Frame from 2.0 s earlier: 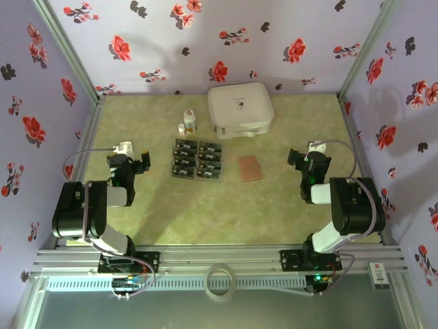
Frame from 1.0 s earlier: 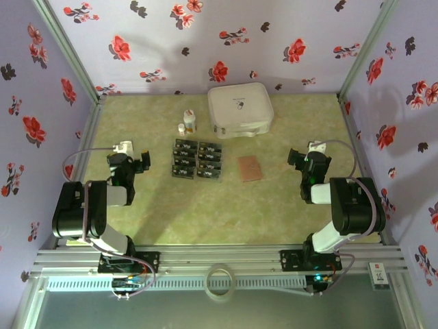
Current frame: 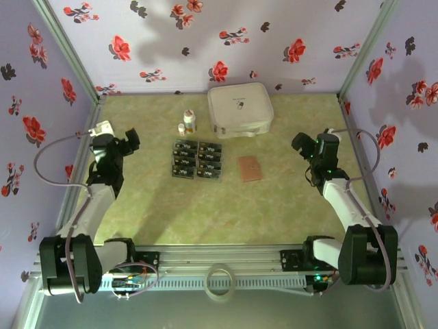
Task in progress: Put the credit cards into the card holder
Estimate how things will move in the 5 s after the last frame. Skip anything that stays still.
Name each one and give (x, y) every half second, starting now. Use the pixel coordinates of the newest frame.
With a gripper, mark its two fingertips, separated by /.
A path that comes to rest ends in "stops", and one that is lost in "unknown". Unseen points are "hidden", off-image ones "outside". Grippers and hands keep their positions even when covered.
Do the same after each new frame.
tan leather card holder: (250, 169) (250, 169) (250, 169) (250, 168) (249, 168) (254, 173) (258, 178) stops
robot's left gripper: (104, 140)/(129, 131) (136, 157)/(160, 149) (148, 165)/(172, 160) (151, 164)/(175, 160) (151, 163)/(175, 159) (152, 165)/(175, 160) (173, 160)/(192, 152) (182, 158)/(201, 151) (183, 162)/(203, 156) stops
robot's right gripper: (301, 138)/(318, 151) (269, 159)/(279, 166) (258, 170)/(267, 176) (257, 171)/(265, 177) (255, 173)/(259, 176) (257, 171)/(257, 171) (258, 162)/(258, 162) (267, 168)/(275, 175) (267, 177)/(274, 184) (266, 176)/(270, 181) (265, 178)/(268, 182)

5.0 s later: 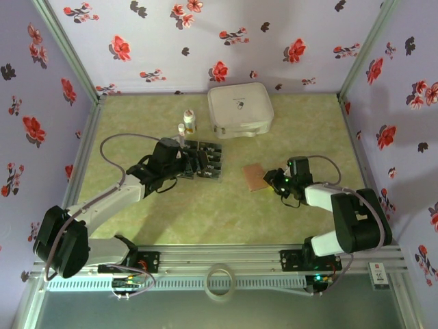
tan leather card holder: (255, 177) (253, 174) (250, 169) (239, 156) (225, 147) (221, 145) (221, 145) (221, 146) (218, 151) (215, 156) (214, 160)
robot's left gripper: (184, 164)/(205, 158) (184, 164)/(205, 158) (185, 161)/(205, 155) (193, 156)/(211, 145) (204, 142)/(215, 127) (211, 140)/(217, 127) (212, 139)/(215, 132) (212, 137)/(214, 134) (210, 144)/(211, 144) (212, 149)/(212, 148) (212, 148)/(213, 147)
robot's right gripper: (265, 178)/(268, 182) (263, 179)/(264, 180) (263, 165)/(263, 165) (252, 152)/(252, 152) (238, 143)/(238, 143) (233, 141)/(233, 141) (235, 143)/(235, 143) (235, 146)/(235, 146) (239, 151)/(252, 156) (225, 162)/(240, 163) (216, 160)/(230, 160)

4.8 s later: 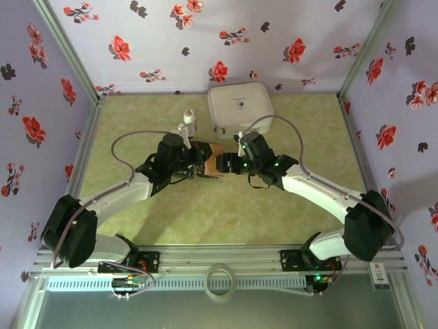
tan leather card holder: (214, 160) (214, 161) (215, 161) (215, 162) (215, 164) (214, 173) (212, 177) (213, 190) (216, 193) (221, 194) (227, 194)
robot's left gripper: (212, 148)/(213, 148) (211, 149)/(212, 149) (212, 149)/(213, 149) (212, 149)/(213, 149) (212, 150)/(213, 150) (204, 165)/(211, 162) (197, 178)/(208, 173) (187, 189)/(199, 184) (185, 191)/(198, 186) (186, 187)/(200, 183) (193, 187)/(209, 184)
robot's right gripper: (218, 162)/(233, 163) (218, 159)/(230, 159) (252, 169)/(266, 171) (232, 159)/(243, 163) (232, 160)/(232, 160) (225, 162)/(225, 162) (213, 165)/(213, 165) (218, 174)/(218, 174) (228, 179)/(228, 179) (247, 182)/(247, 182) (254, 192)/(254, 192)

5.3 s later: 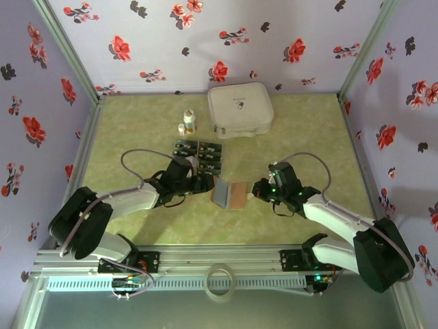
tan leather card holder: (229, 194) (224, 195) (224, 195) (224, 195) (222, 196) (220, 196) (218, 195) (217, 194) (217, 193) (214, 195) (213, 197)
robot's left gripper: (196, 185)/(212, 182) (197, 184)/(213, 181) (201, 187)/(215, 185) (211, 185)/(212, 185) (209, 182)/(210, 182) (203, 184)/(213, 182) (203, 184)/(207, 184) (203, 182)/(203, 182) (208, 182)/(208, 182) (198, 187)/(198, 187) (189, 191)/(197, 190)
robot's right gripper: (254, 189)/(254, 189) (252, 187)/(252, 187) (252, 187)/(252, 187) (249, 188)/(254, 190) (235, 184)/(238, 185) (232, 193)/(232, 193) (231, 193)/(232, 193) (230, 192)/(230, 193) (230, 191)/(230, 192) (234, 185)/(235, 185) (222, 192)/(222, 192)

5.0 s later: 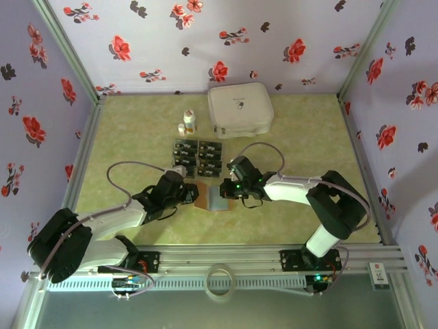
robot's left gripper: (192, 190)/(197, 189) (180, 194)/(193, 193) (178, 194)/(194, 195) (172, 176)/(192, 174) (183, 179)/(196, 179) (195, 190)/(204, 191) (194, 196)/(203, 196) (192, 196)/(205, 197) (192, 194)/(206, 195) (194, 196)/(209, 199) (198, 196)/(209, 199)
robot's right gripper: (221, 192)/(222, 192) (224, 196)/(224, 196) (223, 195)/(225, 195) (218, 184)/(222, 185) (222, 188)/(228, 188) (223, 190)/(228, 190) (223, 190)/(227, 191) (221, 190)/(224, 190) (218, 191)/(222, 191) (216, 191)/(219, 191) (213, 189)/(220, 190)

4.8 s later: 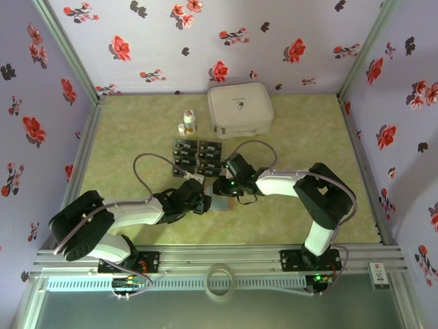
robot's left gripper: (197, 197)/(208, 200) (199, 196)/(210, 198) (197, 195)/(211, 199) (196, 195)/(211, 199) (199, 194)/(210, 197) (201, 194)/(211, 196) (201, 194)/(211, 196) (188, 187)/(207, 191) (179, 188)/(199, 191) (162, 173)/(185, 170) (154, 159)/(174, 152)
robot's right gripper: (215, 190)/(219, 191) (214, 182)/(223, 183) (221, 186)/(223, 187) (218, 190)/(219, 190) (216, 189)/(219, 190) (215, 181)/(224, 183) (215, 183)/(224, 186) (205, 184)/(214, 187) (194, 186)/(203, 189) (194, 168)/(203, 171) (216, 169)/(230, 168)

